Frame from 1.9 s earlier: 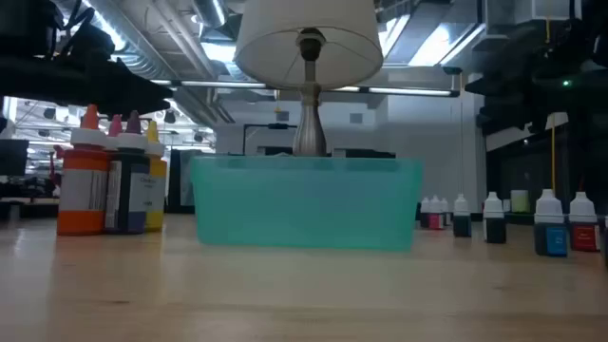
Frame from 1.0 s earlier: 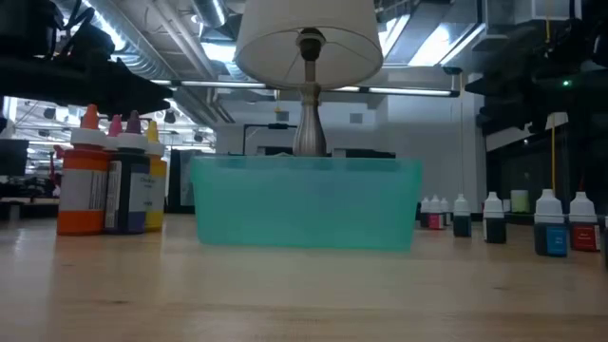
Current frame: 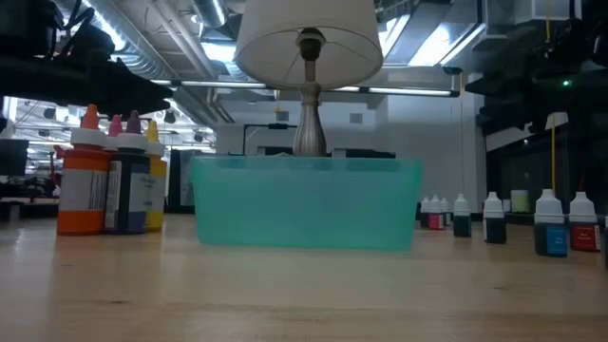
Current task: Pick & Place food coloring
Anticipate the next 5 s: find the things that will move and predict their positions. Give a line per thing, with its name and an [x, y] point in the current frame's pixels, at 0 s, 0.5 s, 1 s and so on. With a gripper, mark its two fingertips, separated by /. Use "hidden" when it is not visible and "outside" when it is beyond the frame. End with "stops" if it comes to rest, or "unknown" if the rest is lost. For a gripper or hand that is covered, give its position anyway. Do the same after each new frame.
robot's left gripper: [171, 106]/[173, 95] [171, 106]/[173, 95] [171, 106]/[173, 95] [171, 106]/[173, 95] [171, 106]/[173, 95] [163, 65]/[170, 50] [154, 23]/[170, 12] [161, 7]/[184, 2] [175, 4]/outside [187, 2]/outside outside

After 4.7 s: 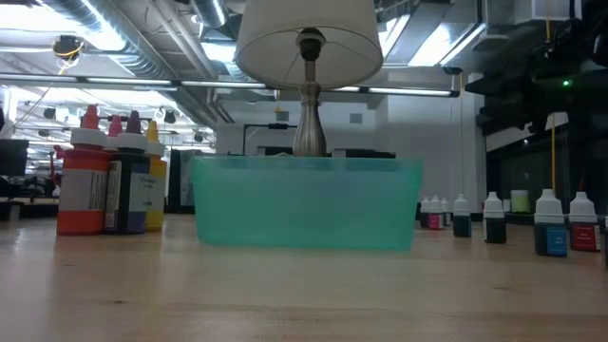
robot's left gripper: [194, 5]/outside outside outside [172, 1]/outside [160, 32]/[165, 8] [156, 62]/[173, 51] [126, 82]/[152, 83] [122, 103]/[144, 108] [123, 128]/[154, 133] [125, 140]/[157, 145] [120, 150]/[152, 155]

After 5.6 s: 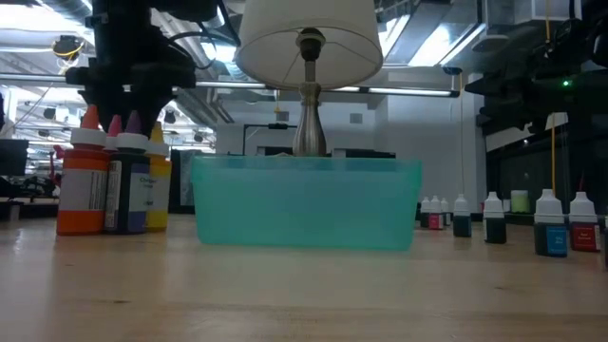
blue food coloring bottle: hidden hidden hidden hidden hidden [133, 101] [166, 45] [236, 34] [284, 62] [267, 105] [245, 153]
robot's left gripper: [125, 151]/[145, 154] [124, 152]/[137, 155] [125, 153]/[137, 156] [129, 154]/[139, 156] [143, 122]/[150, 121] [129, 86]/[133, 82] [167, 22]/[166, 14] [235, 3]/outside [289, 38]/[294, 32] [272, 70]/[278, 67] [253, 110]/[258, 109]

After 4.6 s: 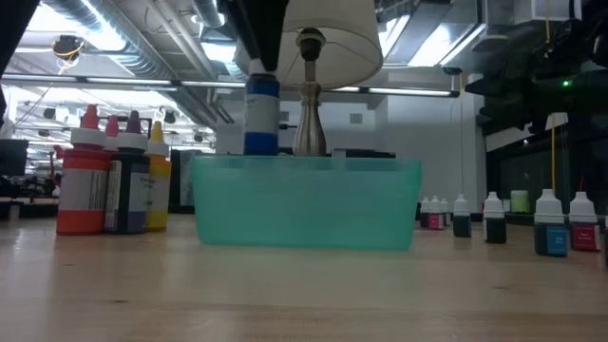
blue food coloring bottle: [261, 109] [240, 163] [234, 177] [232, 182] stops
robot's left gripper: [266, 74]/[272, 71] [248, 119]/[253, 119] [238, 139]/[244, 139] [240, 114]/[252, 108] [222, 54]/[243, 36] [163, 54]/[187, 48] [155, 110]/[179, 107] [153, 142]/[175, 148] [152, 154]/[174, 162] [151, 157]/[166, 162] [154, 157]/[165, 161]

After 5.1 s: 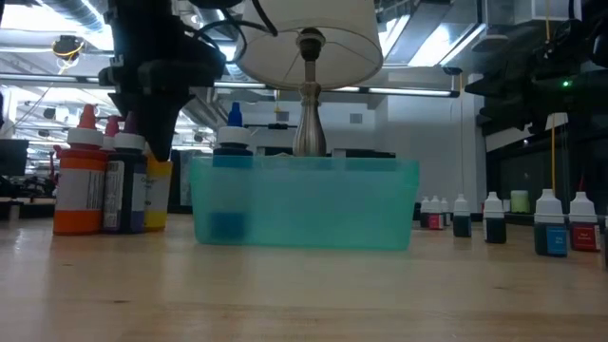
yellow food coloring bottle: [155, 182] [166, 165] [196, 105] [244, 77] [251, 123] [252, 173] [250, 181] stops
robot's left gripper: [155, 156]/[165, 160] [169, 140]/[177, 140] [200, 83]/[204, 77] [245, 58]/[248, 50] [257, 93]/[259, 90] [254, 144]/[255, 145] [251, 149]/[252, 151] [262, 126]/[265, 126] [222, 68]/[219, 58] [156, 89]/[166, 90] [126, 119]/[143, 124]

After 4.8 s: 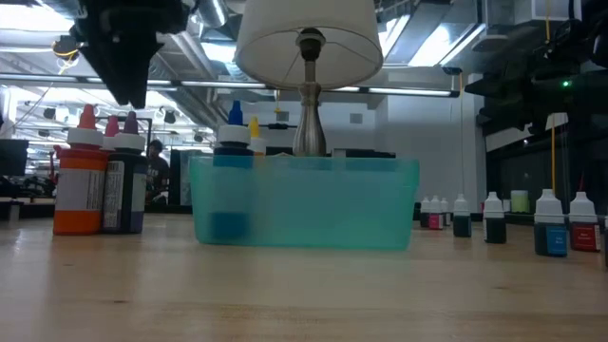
orange food coloring bottle: [82, 178] [82, 178] [82, 178] [80, 177] [77, 177] [73, 177] [70, 176] [61, 176] [51, 176] stops
robot's left gripper: [129, 107]/[144, 109] [125, 129]/[145, 136] [115, 141]/[137, 148] [100, 142]/[119, 150] [104, 143]/[112, 147] [104, 144]/[111, 147] [105, 144]/[114, 149] [97, 160]/[111, 167] [99, 153]/[110, 161] [104, 146]/[115, 152] [107, 151]/[115, 156]

